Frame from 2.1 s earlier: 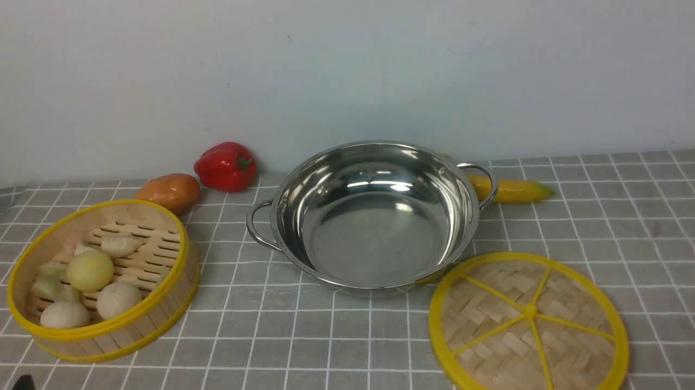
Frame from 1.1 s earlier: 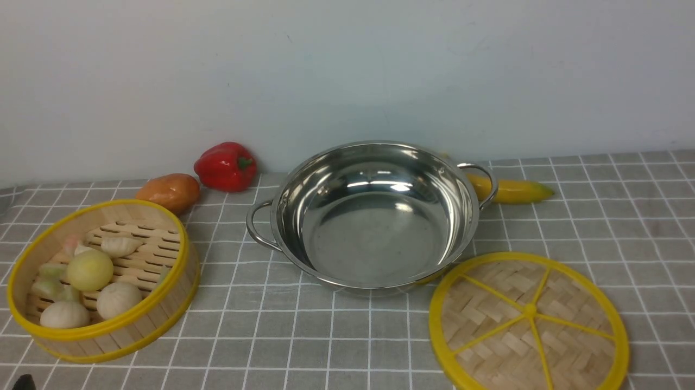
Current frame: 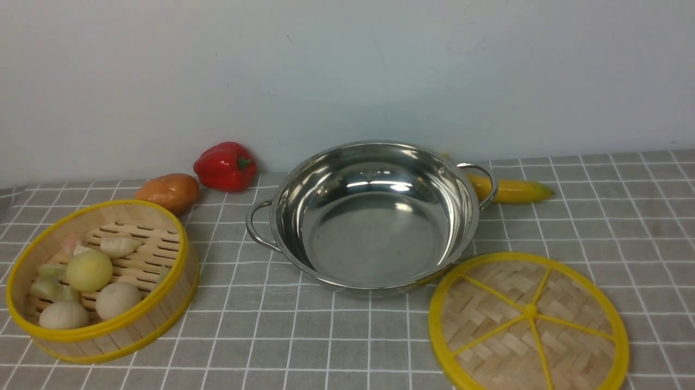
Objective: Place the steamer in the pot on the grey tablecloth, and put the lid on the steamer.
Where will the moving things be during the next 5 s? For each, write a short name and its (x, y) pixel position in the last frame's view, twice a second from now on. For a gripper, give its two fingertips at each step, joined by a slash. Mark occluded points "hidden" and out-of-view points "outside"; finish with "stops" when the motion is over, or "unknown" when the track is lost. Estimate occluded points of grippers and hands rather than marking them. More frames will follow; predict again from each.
bamboo steamer with buns and dumplings: (103, 281) (103, 281) (103, 281) (103, 281) (103, 281) (103, 281) (100, 283) (111, 210) (248, 167) (373, 186) (370, 213)
robot's left gripper: outside outside outside (8, 249)/(27, 247) outside outside/(9, 280) (13, 301)/(27, 298) outside (249, 132)/(253, 133) (308, 157)/(312, 158) (309, 189)/(313, 190)

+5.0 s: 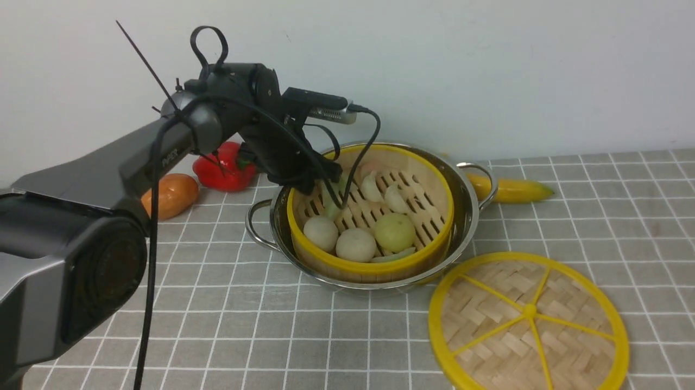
woven lid with yellow rim: (529, 326) (529, 326) (529, 326) (529, 326) (529, 326) (529, 326) (539, 318) (545, 284) (482, 195) (404, 177) (371, 158)
robot's left gripper: (309, 189)/(313, 190) (298, 160)/(326, 167) outside outside outside outside outside outside outside outside outside
robot's right gripper: outside outside (586, 212)/(601, 212) (478, 355)/(494, 345) (534, 268)/(554, 261) (522, 317)/(545, 309) (525, 310)/(539, 304) (536, 238)/(549, 233) (452, 136)/(465, 132) (384, 149)/(395, 143) (357, 120)/(368, 114)

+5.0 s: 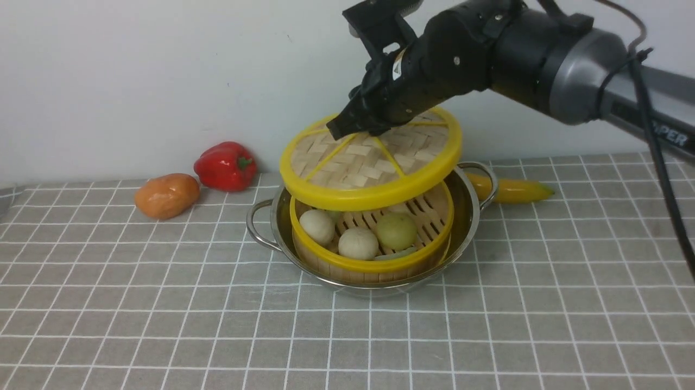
woven lid with yellow rim: (371, 158) (376, 158) (387, 124) (444, 23) (468, 111) (392, 169) (368, 182) (387, 175) (381, 182) (383, 187) (373, 201)
robot's left gripper: outside outside outside outside outside outside stops
robot's right gripper: (357, 120)/(368, 114) (357, 120)/(368, 114) (363, 92)/(374, 86) outside (462, 94)/(476, 85) (387, 129)/(399, 123) (361, 151)/(372, 144) (384, 144)/(395, 138) (378, 154)/(388, 149) (381, 157)/(391, 152) (364, 165)/(374, 160)

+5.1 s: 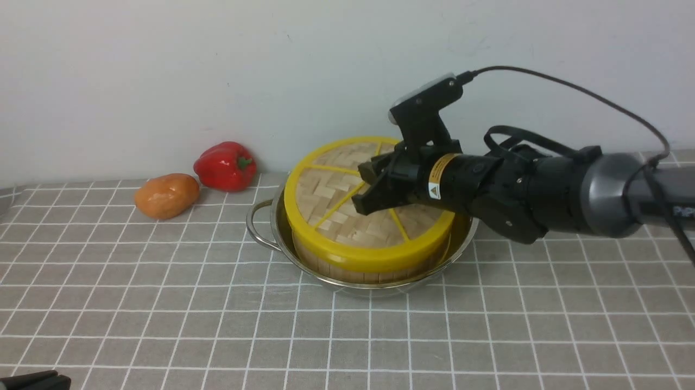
robot's left gripper: (49, 389)/outside (49, 389)/outside (49, 389)/outside (49, 389)/outside (49, 384)/(54, 387) (49, 379)/(54, 382) (49, 379)/(54, 382) (49, 379)/(54, 382) (49, 379)/(54, 382) (49, 379)/(54, 382) (45, 330)/(51, 333)
robot's right gripper: (366, 171)/(376, 166) (365, 177)/(374, 171) (378, 171)/(388, 166) (377, 169)/(387, 165) (366, 177)/(376, 172) (370, 172)/(380, 167) (370, 176)/(379, 171) (367, 176)/(377, 170) (364, 177)/(379, 169) (350, 155)/(386, 136) (540, 37)/(576, 16)

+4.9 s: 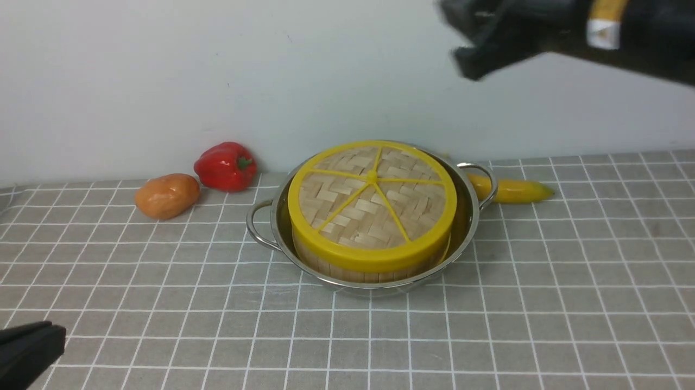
robot's left gripper: (46, 341)/(52, 344) (44, 327)/(50, 330) (44, 323)/(50, 326) (42, 309)/(48, 313) (48, 300)/(55, 303) (47, 299)/(56, 303) (46, 298)/(57, 304) (45, 297)/(58, 305) (43, 296)/(59, 305) (41, 295)/(60, 305) (19, 349)/(40, 355)
robot's right gripper: (471, 8)/outside outside (672, 217)/(673, 216) (612, 261)/(614, 260) (611, 262)/(615, 258) outside outside outside outside stops

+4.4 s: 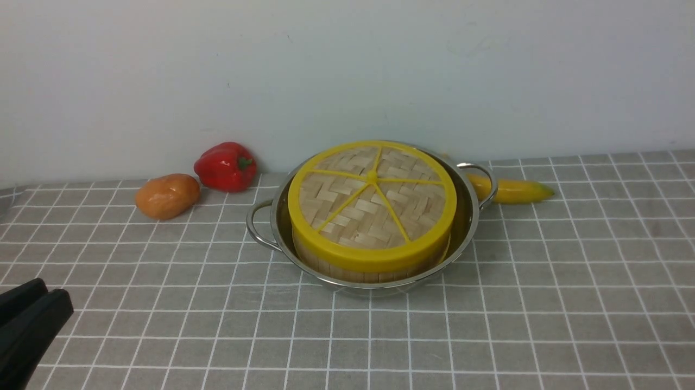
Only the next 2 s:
robot's left gripper: (42, 296)/(60, 305) (7, 320)/(30, 328) (34, 379)/(56, 382) stops

